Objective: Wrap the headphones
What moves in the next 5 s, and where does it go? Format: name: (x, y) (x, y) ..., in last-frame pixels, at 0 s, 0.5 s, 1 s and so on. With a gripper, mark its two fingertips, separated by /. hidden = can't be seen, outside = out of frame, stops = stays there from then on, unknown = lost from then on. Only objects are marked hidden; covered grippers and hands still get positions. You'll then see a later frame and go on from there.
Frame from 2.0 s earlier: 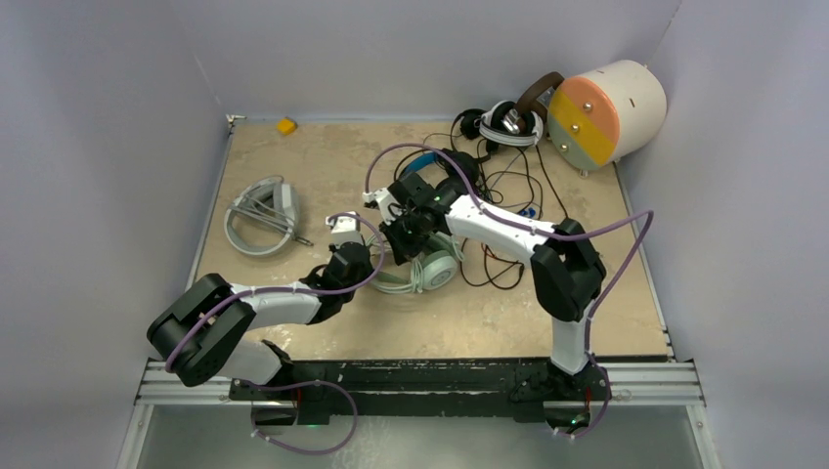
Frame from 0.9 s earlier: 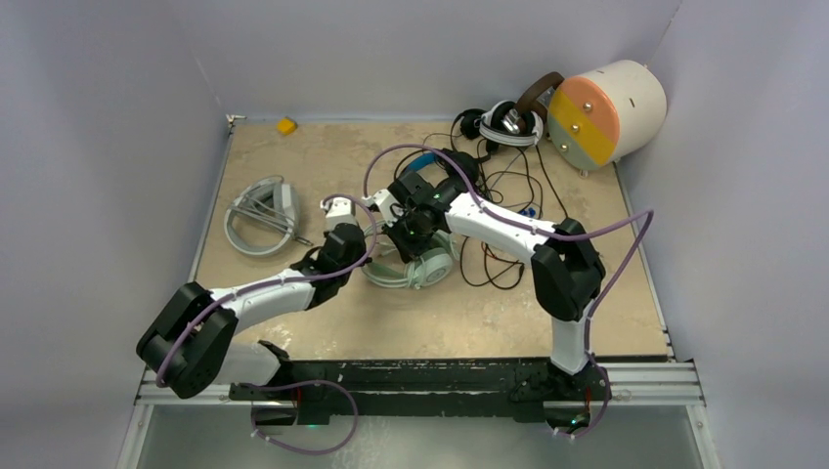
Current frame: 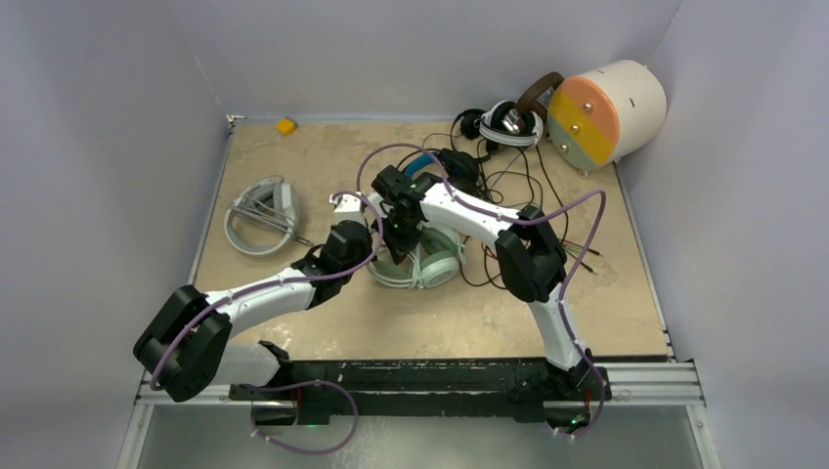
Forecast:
mint green headphones: (416, 258) (418, 259) (413, 255) (368, 227) (317, 206) (299, 204) stops
grey headphones: (263, 215) (263, 215) (263, 215) (256, 215) (236, 213) (219, 212) stops
robot's left gripper: (370, 239)/(372, 239) (371, 243)/(373, 243) (367, 242)/(369, 242) (315, 234)/(317, 233) (280, 237)/(281, 235) (264, 235)/(276, 208) (301, 198)/(324, 174) (384, 228)/(414, 233) stops
robot's right gripper: (397, 260)/(397, 260) (392, 249)/(399, 244) (390, 240)/(403, 232) (398, 213)/(421, 197) (412, 208)/(437, 192) (440, 204)/(466, 194) (444, 204)/(479, 195) (467, 190)/(504, 190) (479, 158)/(515, 163) (502, 110)/(535, 122) (520, 86)/(547, 99)

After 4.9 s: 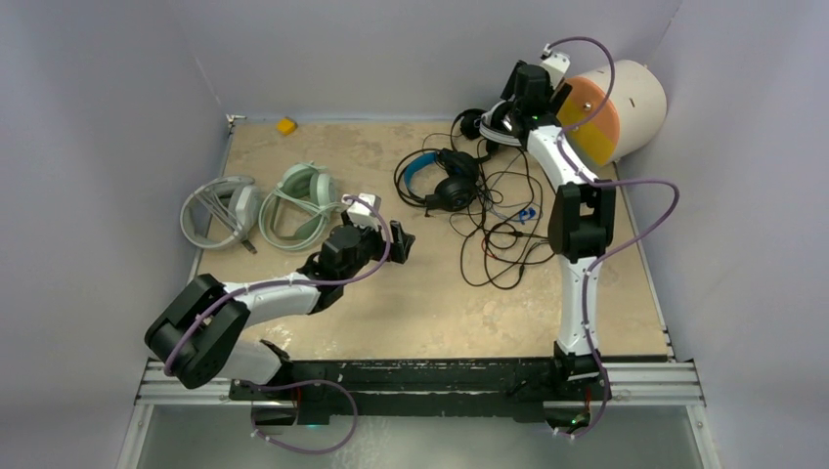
brown and silver headphones: (531, 105) hidden (504, 55) (471, 114) (465, 223) (453, 252) (415, 261) (387, 279) (387, 280) (387, 280) (385, 271)
white and black headphones: (512, 126) (517, 137) (512, 145) stops
robot's left gripper: (381, 228)/(413, 236) (381, 229)/(413, 238) (380, 228)/(412, 236) (354, 222)/(390, 223) (336, 230)/(371, 221) (330, 246)/(365, 234) (331, 255)/(363, 240) (341, 266)/(372, 252) (333, 288)/(364, 275) (338, 295)/(363, 285) (351, 284)/(352, 283)
robot's right gripper: (518, 88)/(548, 102) (523, 90)/(527, 91) (505, 41)/(510, 40) (494, 109)/(499, 105) (471, 205)/(474, 204) (445, 237)/(450, 235) (400, 260)/(417, 246) (408, 268)/(430, 253) (407, 282)/(437, 269) (406, 288)/(431, 280) (412, 285)/(437, 277)

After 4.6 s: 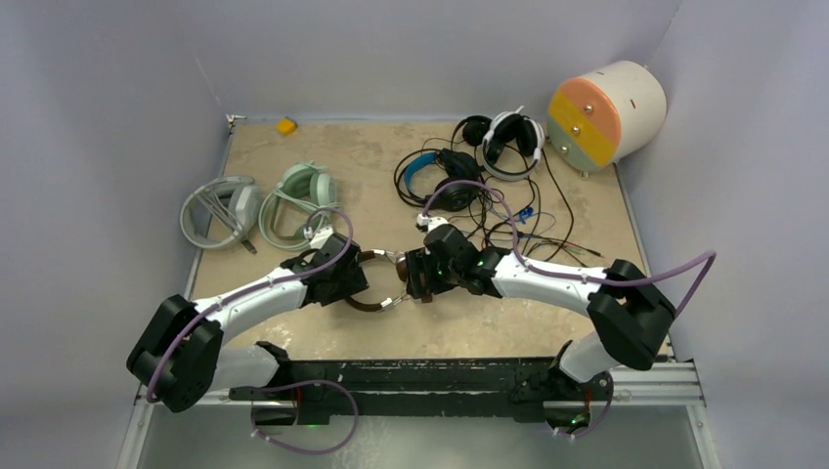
brown and silver headphones: (387, 280) (384, 267) (384, 258) (393, 267) (405, 281) (407, 284) (409, 287) (409, 291) (409, 289) (401, 281) (386, 261)
robot's left gripper: (340, 295)/(363, 285) (347, 284)/(348, 284) (339, 257)/(341, 257) (352, 262)/(354, 262) (365, 268)/(366, 268) (367, 270)/(369, 270) (364, 271)/(379, 273) (360, 266)/(378, 269) (365, 265)/(370, 266) (357, 266)/(358, 266) (339, 260)/(340, 260)
robot's right gripper: (408, 289)/(433, 281) (416, 278)/(443, 271) (421, 261)/(451, 249) (407, 255)/(438, 238) (405, 249)/(421, 236) (408, 247)/(414, 241) (411, 250)/(412, 249) (411, 255)/(413, 253) (408, 256)/(410, 254) (415, 245)/(426, 235) (469, 235)/(483, 231)

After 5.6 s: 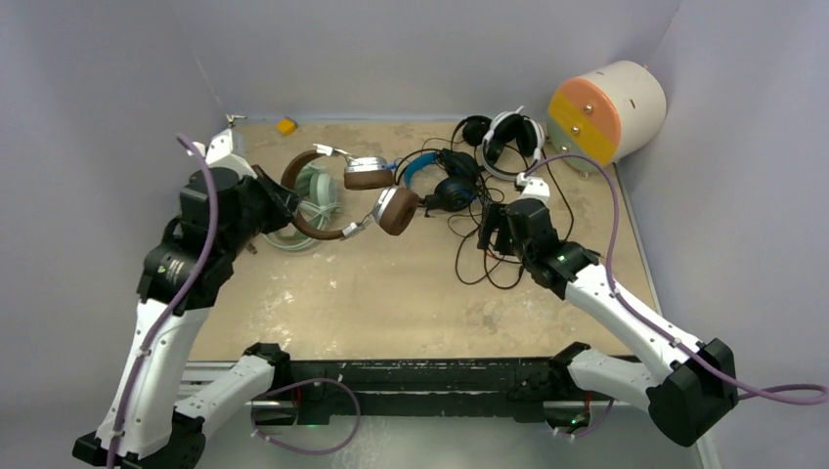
brown and silver headphones: (350, 193) (348, 187) (349, 174) (352, 167) (354, 171) (359, 175) (351, 172) (342, 171) (384, 182) (397, 189) (394, 187)
robot's left gripper: (298, 195)/(300, 194) (292, 181)/(293, 180) (302, 166)/(303, 166) (301, 162)/(303, 161) (304, 169)/(305, 169) (311, 176)/(312, 176) (303, 175)/(304, 174) (290, 175)/(291, 175) (339, 188)/(340, 188) (359, 204)/(360, 204) (347, 201)/(348, 200)
robot's right gripper: (481, 231)/(513, 234) (465, 219)/(496, 212) (456, 210)/(479, 202) (469, 187)/(477, 185) (481, 133)/(481, 133) (540, 40)/(540, 40) (494, 136)/(494, 136) (468, 225)/(487, 221) (449, 233)/(474, 221) stops

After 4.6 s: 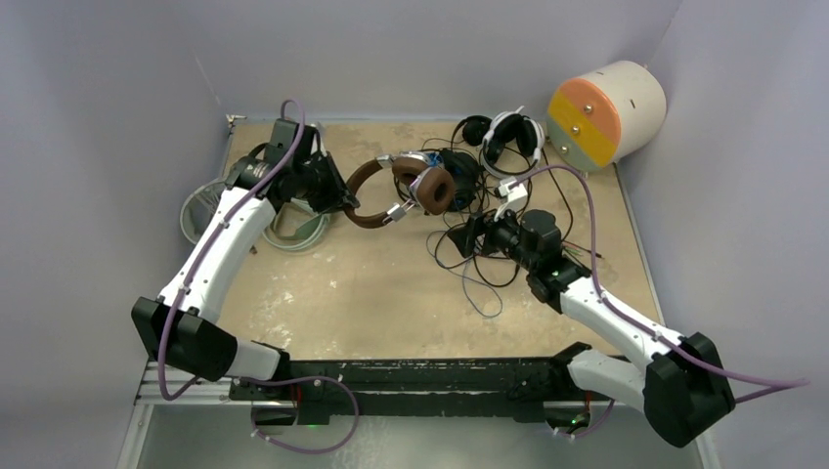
brown and silver headphones: (399, 190) (393, 187) (392, 187) (394, 193) (396, 195) (397, 195) (400, 198) (407, 185) (401, 163) (380, 143) (337, 153)
robot's left gripper: (358, 204)/(359, 203) (346, 200)/(348, 199) (350, 200)/(352, 199) (354, 208)/(356, 207) (358, 208)/(360, 207) (364, 209)/(365, 208) (370, 213)/(371, 212) (378, 208)/(379, 208) (381, 192)/(382, 191) (343, 176)/(344, 175) (291, 186)/(292, 184)
robot's right gripper: (449, 231)/(474, 220) (444, 230)/(469, 219) (444, 233)/(465, 225) (434, 227)/(454, 214) (425, 220)/(441, 204) (420, 201)/(425, 195) (412, 197)/(412, 197) (393, 226)/(393, 226) (385, 254)/(386, 252) (374, 280)/(374, 278) (368, 285)/(368, 285)

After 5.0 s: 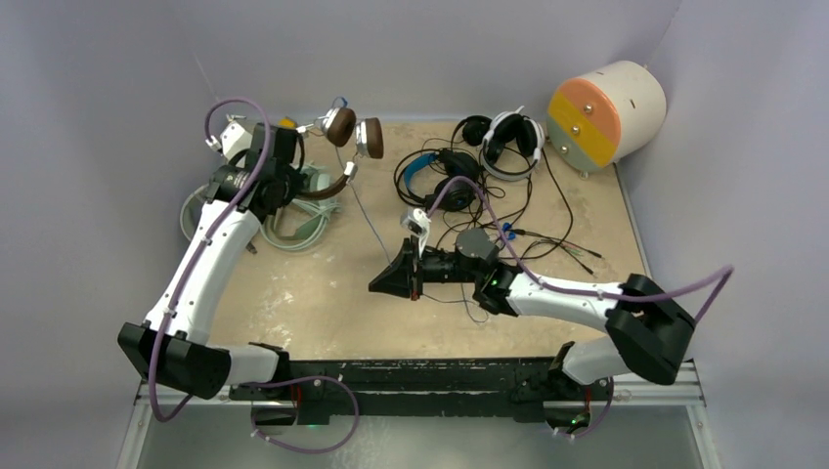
brown and silver headphones: (337, 153) (359, 209) (372, 228) (383, 245) (396, 256) (411, 263) (418, 257) (428, 220) (398, 171) (366, 144) (350, 165)
robot's left gripper: (291, 186)/(293, 184) (308, 210)/(310, 210) (330, 212)/(332, 213) (342, 222)/(344, 223) (358, 240)/(360, 241) (374, 248)/(376, 249) (390, 236)/(392, 236) (400, 215)/(402, 215) (365, 165)/(366, 164) (323, 161)/(325, 160) (308, 172)/(310, 171)
robot's right gripper: (368, 286)/(368, 286) (375, 261)/(375, 261) (402, 241)/(402, 241) (423, 203)/(423, 203) (440, 191)/(440, 191) (439, 215)/(439, 215) (425, 214)/(425, 214) (420, 224)/(421, 223) (397, 273)/(398, 270) (388, 282)/(388, 282) (379, 252)/(379, 252)

